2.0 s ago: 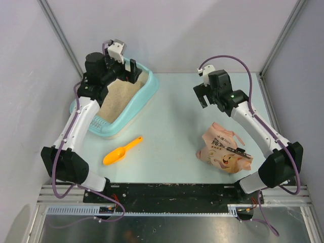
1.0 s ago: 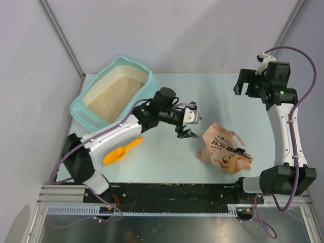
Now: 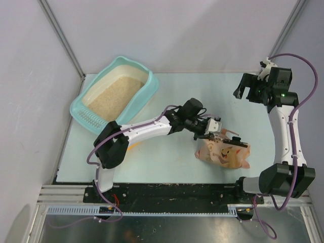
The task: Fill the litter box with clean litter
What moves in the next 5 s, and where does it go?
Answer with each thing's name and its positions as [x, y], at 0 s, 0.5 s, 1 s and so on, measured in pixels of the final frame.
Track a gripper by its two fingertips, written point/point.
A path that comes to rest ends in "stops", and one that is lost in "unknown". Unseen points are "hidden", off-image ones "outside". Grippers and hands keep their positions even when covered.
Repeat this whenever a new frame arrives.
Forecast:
teal litter box: [114, 97] [114, 97] [114, 97] [114, 97] [114, 97] [124, 94] [153, 89] [178, 91] stops
pink cat litter bag: [223, 150] [200, 137] [183, 134] [181, 131] stops
black bag clip: [235, 142] [208, 126] [190, 122] [190, 122] [190, 123] [190, 123] [190, 123] [192, 128] [192, 129] [191, 126] [191, 126]
robot's left gripper: [214, 139]/[214, 139] [188, 130]/[188, 130] [170, 127]/[170, 127] [140, 97]/[148, 111] [122, 108]/[131, 115] [138, 109]/[141, 112] [162, 107]/[163, 111] [171, 104]/[170, 113] [160, 93]/[162, 109] [162, 115]/[163, 129] [162, 122]/[163, 133]
robot's right gripper: [234, 94]/[251, 97] [219, 91]/[234, 92] [202, 91]/[217, 88] [207, 92]/[223, 88] [210, 91]/[225, 88] [212, 93]/[227, 89] [219, 95]/[235, 93] [223, 96]/[239, 95] [204, 109]/[214, 98] [196, 130]/[197, 115] [191, 131]/[190, 122]

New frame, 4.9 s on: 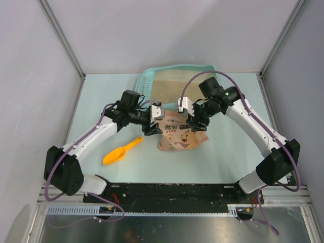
black bag clip: [191, 126] [191, 126] [191, 126] [191, 126] [191, 125] [191, 126] [191, 127] [191, 126] [199, 121] [220, 117] [226, 131]
robot's left gripper: [163, 121]/[163, 132] [162, 123]/[163, 134] [162, 123]/[163, 134] [161, 123]/[162, 135] [161, 123]/[162, 135] [161, 124]/[162, 135] [161, 125]/[162, 136] [161, 125]/[163, 136] [161, 125]/[162, 136] [161, 119]/[164, 130] [154, 112]/[161, 119]
robot's right gripper: [192, 131]/[191, 121] [190, 130]/[189, 123] [190, 129]/[189, 118] [190, 129]/[189, 122] [189, 127]/[188, 123] [190, 127]/[189, 124] [190, 130]/[190, 123] [191, 128]/[190, 122] [193, 121]/[193, 121] [236, 117]/[236, 117] [233, 135]/[233, 135]

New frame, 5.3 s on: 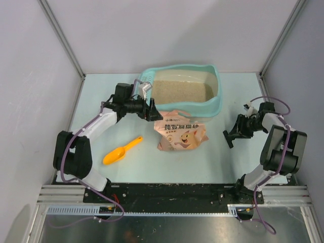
robot's left gripper: [155, 114]/[163, 118] [161, 116]/[164, 116] [166, 114]/[166, 114] [165, 113]/[165, 113] [161, 108]/[163, 112] [164, 101]/[167, 113] [172, 115]/[172, 115] [167, 118]/[167, 118] stops
robot's right gripper: [230, 135]/[235, 137] [220, 118]/[228, 118] [191, 117]/[197, 110] [181, 118]/[184, 113] [179, 113]/[179, 113] [176, 109]/[176, 109] [176, 109]/[176, 108] [186, 104]/[198, 95] [186, 113]/[199, 107] [185, 118]/[199, 113] [200, 117]/[215, 113]

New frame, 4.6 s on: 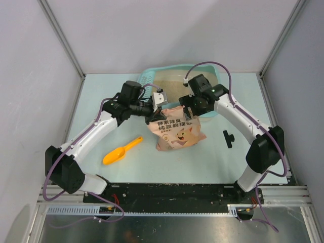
pink cat litter bag: [177, 129] [176, 128] [170, 124] [166, 123] stops
orange plastic scoop: [122, 151] [122, 151] [122, 151] [122, 151] [122, 151] [122, 151] [123, 152] [122, 149] [118, 112] [142, 95] [157, 85]
robot's left gripper: [166, 118]/[166, 118] [166, 117]/[166, 117] [157, 110]/[157, 110] [151, 97]/[156, 111] [124, 124]/[133, 139] [112, 141]/[118, 148] [119, 151]/[120, 153] [118, 152]/[118, 152] [111, 106]/[111, 106] [139, 86]/[139, 86] [155, 78]/[155, 78]
robot's right gripper: [188, 118]/[203, 113] [198, 117]/[211, 113] [193, 113]/[196, 112] [187, 104]/[195, 101] [189, 92]/[202, 85] [188, 92]/[201, 85] [188, 91]/[202, 84] [187, 92]/[200, 84] [181, 76]/[193, 69] [173, 70]/[178, 69] [169, 77]/[172, 76]

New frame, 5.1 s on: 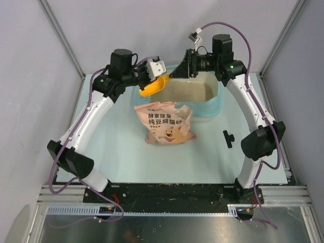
orange plastic scoop: [160, 84] [163, 83] [167, 82] [189, 78] [195, 88] [193, 100] [188, 107] [186, 111] [187, 115] [187, 119] [184, 121]
robot's left gripper: [159, 77]/[159, 77] [161, 77]/[161, 77] [159, 71]/[164, 82] [148, 90]/[155, 108] [154, 97]/[159, 112] [155, 101]/[160, 114] [160, 111]/[160, 111] [162, 115]/[162, 115] [161, 118]/[161, 118] [163, 119]/[163, 119] [164, 119]/[164, 119]
robot's right gripper: [169, 77]/[172, 76] [171, 76]/[173, 75] [174, 73]/[176, 73] [196, 73]/[198, 71] [201, 85]/[203, 83] [197, 95]/[199, 93] [187, 104]/[189, 102] [185, 106]/[188, 105] [186, 112]/[189, 110] [186, 117]/[189, 117] [181, 120]/[184, 120]

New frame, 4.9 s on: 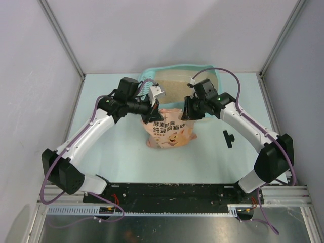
orange plastic scoop: [185, 121] [178, 119] [181, 113] [189, 107] [192, 107] [193, 107] [191, 106] [191, 107] [189, 106] [190, 104] [192, 102]
robot's left gripper: [164, 119]/[164, 119] [164, 118]/[164, 118] [158, 117]/[158, 117] stops
robot's right gripper: [182, 120]/[186, 120] [176, 112]/[178, 114] [187, 104]/[188, 106] [198, 102]/[198, 104] [201, 102]/[201, 104] [203, 102]/[203, 105] [200, 101]/[201, 103] [202, 101]/[203, 103] [196, 100]/[197, 102] [198, 98]/[199, 100] [201, 92]/[202, 94]

